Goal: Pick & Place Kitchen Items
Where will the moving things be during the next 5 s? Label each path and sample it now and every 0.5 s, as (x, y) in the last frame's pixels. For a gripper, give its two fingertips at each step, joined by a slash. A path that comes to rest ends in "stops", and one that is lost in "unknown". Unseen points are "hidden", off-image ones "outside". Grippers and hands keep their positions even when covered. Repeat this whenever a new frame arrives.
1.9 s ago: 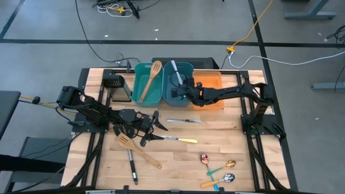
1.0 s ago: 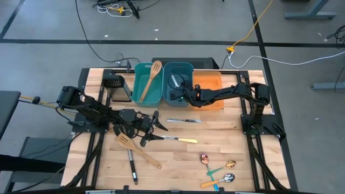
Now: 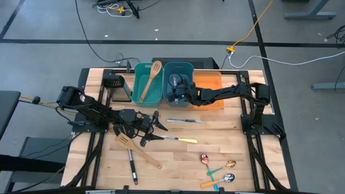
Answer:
robot's left gripper: (168, 131)/(165, 139) (168, 131)/(165, 139) (168, 131)/(165, 139) (168, 129)/(166, 137) (168, 122)/(167, 130) (166, 118)/(167, 126) (168, 116)/(169, 123) (171, 116)/(172, 123) stops
robot's right gripper: (172, 88)/(176, 86) (169, 90)/(172, 87) (170, 97)/(172, 94) (173, 107)/(175, 103) (179, 112)/(182, 108) (185, 116)/(187, 112) (189, 117)/(191, 113) (193, 118)/(196, 114) (193, 121)/(196, 117) stops

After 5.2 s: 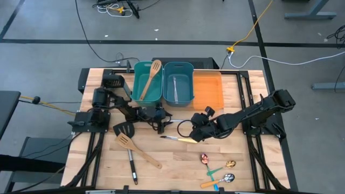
robot's left gripper: (173, 116)/(173, 122) (174, 117)/(175, 123) (175, 118)/(176, 124) (175, 122)/(175, 124) (175, 122)/(175, 124) (175, 123)/(175, 125) (175, 124)/(175, 126) stops

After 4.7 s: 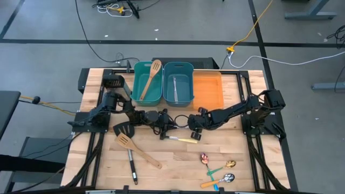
silver table knife: (188, 127) (188, 126) (188, 126) (188, 126) (188, 126) (188, 125) (188, 122) (187, 114) (186, 103) (184, 90) (182, 79)
robot's right gripper: (192, 127)/(193, 122) (192, 128)/(193, 124) (190, 128)/(191, 124) (190, 127)/(191, 125) (188, 126)/(188, 126) (188, 125)/(188, 125) (190, 124)/(190, 124) (194, 118)/(194, 118) (193, 109)/(193, 109) (187, 96)/(187, 96) (181, 86)/(181, 86)

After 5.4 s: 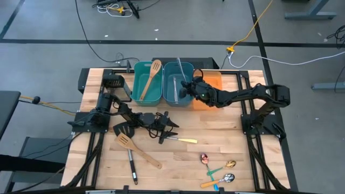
silver table knife: (183, 73) (183, 73) (183, 75) (182, 82) (181, 89) stops
robot's left gripper: (179, 127)/(178, 134) (179, 127)/(178, 134) (179, 127)/(178, 134) (179, 127)/(178, 134) (179, 127)/(178, 134) (179, 128)/(178, 134) (179, 127)/(178, 134) (179, 131)/(178, 138) (173, 131)/(172, 139) (169, 130)/(168, 138) (169, 131)/(167, 139)
robot's right gripper: (182, 81)/(182, 81) (182, 81)/(182, 81) (181, 81)/(181, 81) (180, 80)/(181, 80) (176, 83)/(177, 82) (176, 92)/(176, 91) (183, 112)/(183, 111) (188, 130)/(188, 128) (196, 147)/(196, 145) (205, 169)/(205, 168) (210, 179)/(211, 178)

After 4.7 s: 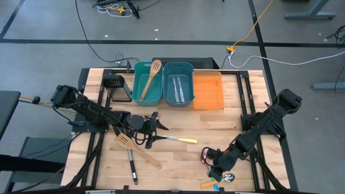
robot's right gripper: (209, 176)/(209, 175) (214, 183)/(215, 181) (212, 192)/(213, 191) (215, 193)/(216, 192) (220, 187)/(220, 185) (222, 186)/(222, 185) (221, 186)/(221, 185) (220, 187)/(221, 185) (220, 187)/(220, 185) (221, 188)/(221, 187) (222, 191)/(223, 187)

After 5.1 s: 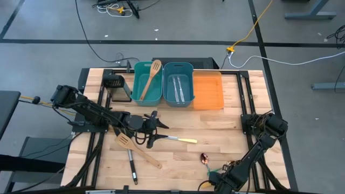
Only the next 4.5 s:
silver spoon with wooden handle: (218, 181) (218, 181) (218, 181) (218, 181) (218, 181) (220, 181) (222, 180) (225, 178) hidden hidden
robot's right gripper: (222, 191)/(223, 187) (223, 190)/(224, 186) (222, 183)/(223, 179) (220, 181)/(221, 177) (219, 183)/(220, 179) (221, 184)/(221, 179) (221, 181)/(222, 179) (222, 177)/(222, 176) (220, 169)/(221, 169) (213, 151)/(213, 151)

